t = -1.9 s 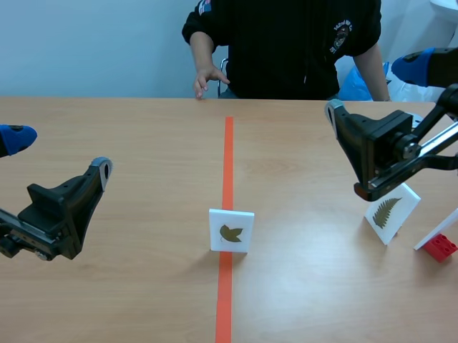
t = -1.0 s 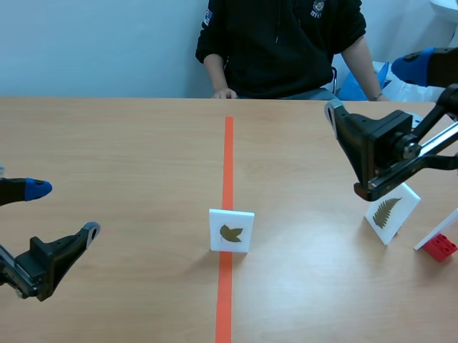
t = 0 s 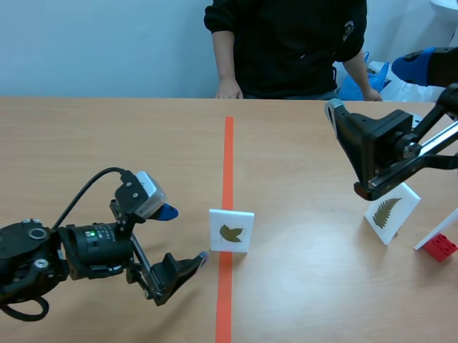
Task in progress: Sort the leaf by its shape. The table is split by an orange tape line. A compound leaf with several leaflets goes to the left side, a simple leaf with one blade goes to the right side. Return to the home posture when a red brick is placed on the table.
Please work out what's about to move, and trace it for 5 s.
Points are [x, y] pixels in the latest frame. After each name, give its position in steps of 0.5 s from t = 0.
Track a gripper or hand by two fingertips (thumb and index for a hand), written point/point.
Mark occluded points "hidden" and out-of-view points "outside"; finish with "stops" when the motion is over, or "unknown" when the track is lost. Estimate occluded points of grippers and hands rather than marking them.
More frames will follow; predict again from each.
white card with three-leaflet leaf: [231, 231] [231, 231] [231, 231] [215, 224] [194, 216] [155, 210] [102, 204] [50, 198] [38, 198] [44, 199] [44, 199]
hand on the right: [366, 101]/[376, 102] outside outside outside [416, 89]/[427, 84] [419, 91]/[430, 86] [423, 94]/[436, 89] [428, 97]/[443, 92] [431, 99]/[446, 94] [414, 101]/[428, 99] [385, 104]/[396, 105]
robot's left gripper: [169, 228]/[195, 264] [216, 225]/[245, 260] [225, 228]/[241, 248] [233, 238]/[234, 240] [228, 232]/[229, 233] [129, 203]/[130, 203] [67, 202]/[68, 202] [38, 202]/[39, 202] [17, 200]/[55, 203] [12, 174]/[70, 182] [36, 113]/[103, 139]

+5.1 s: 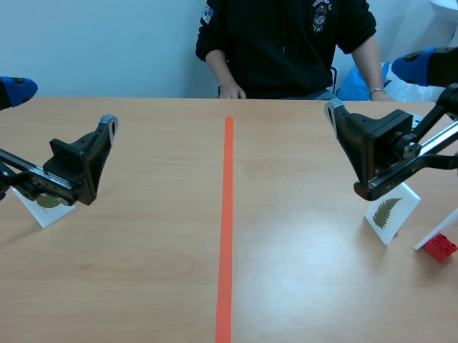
white card with round long-stemmed leaf: hidden [306, 66] [272, 136] [237, 207] [223, 235] stops
hand on the left: [245, 97]/[238, 100] [301, 70]/[304, 76] [277, 133]/[262, 142] [252, 195]/[219, 207] [246, 167]/[211, 180] [250, 98]/[225, 107] [242, 99]/[234, 102] [246, 99]/[238, 102] [245, 99]/[237, 102] [242, 98]/[235, 101] [240, 97]/[233, 101]
hand on the right: [379, 104]/[390, 106] [306, 66]/[305, 77] outside outside outside outside outside outside outside outside [350, 101]/[363, 103]
robot's left gripper: [41, 112]/[109, 138] [86, 138]/[147, 174] [101, 128]/[161, 169] [101, 128]/[161, 169] [101, 128]/[161, 169] [96, 143]/[150, 185] [128, 205]/[163, 248] [163, 233]/[192, 274] [212, 233]/[244, 274] [224, 227]/[255, 267] [228, 238]/[251, 288]

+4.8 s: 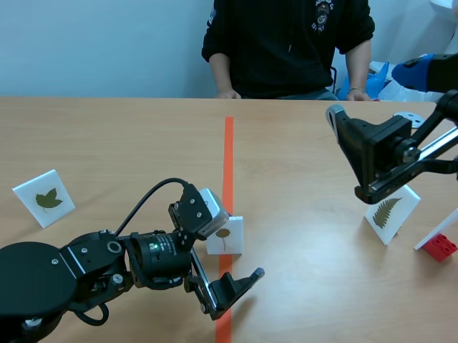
white card with round long-stemmed leaf: [223, 235] [228, 241] [231, 249] [230, 245] [167, 208] [107, 202] [87, 207] [75, 211] stops
hand on the left: [240, 97]/[233, 101] [240, 97]/[233, 101] [241, 97]/[234, 101] [241, 97]/[234, 101] [241, 97]/[234, 101] [241, 97]/[234, 101] [241, 97]/[234, 101] [244, 98]/[237, 101] [252, 100]/[244, 103] outside outside
hand on the right: [350, 101]/[363, 103] outside outside outside outside outside outside outside outside outside [298, 102]/[302, 107]
robot's left gripper: [224, 232]/[251, 279] [232, 247]/[242, 267] [237, 256]/[237, 258] [236, 251]/[236, 251] [182, 208]/[182, 208] [100, 202]/[100, 202] [80, 212]/[81, 212] [62, 209]/[100, 216] [73, 182]/[117, 195] [78, 130]/[132, 155] [86, 128]/[142, 156]

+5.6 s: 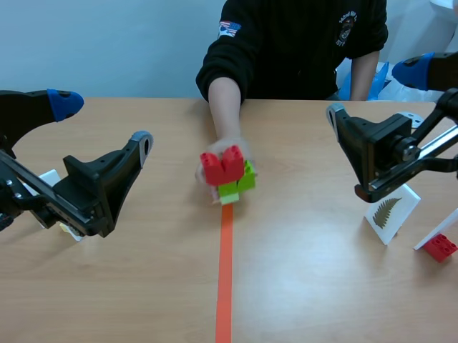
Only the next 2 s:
red and green brick flower: [228, 174] [227, 221] stops
hand on the left: [255, 173]/[213, 196] [257, 224]/[208, 234] [264, 199]/[190, 214] [245, 97]/[237, 104] [234, 96]/[226, 99]

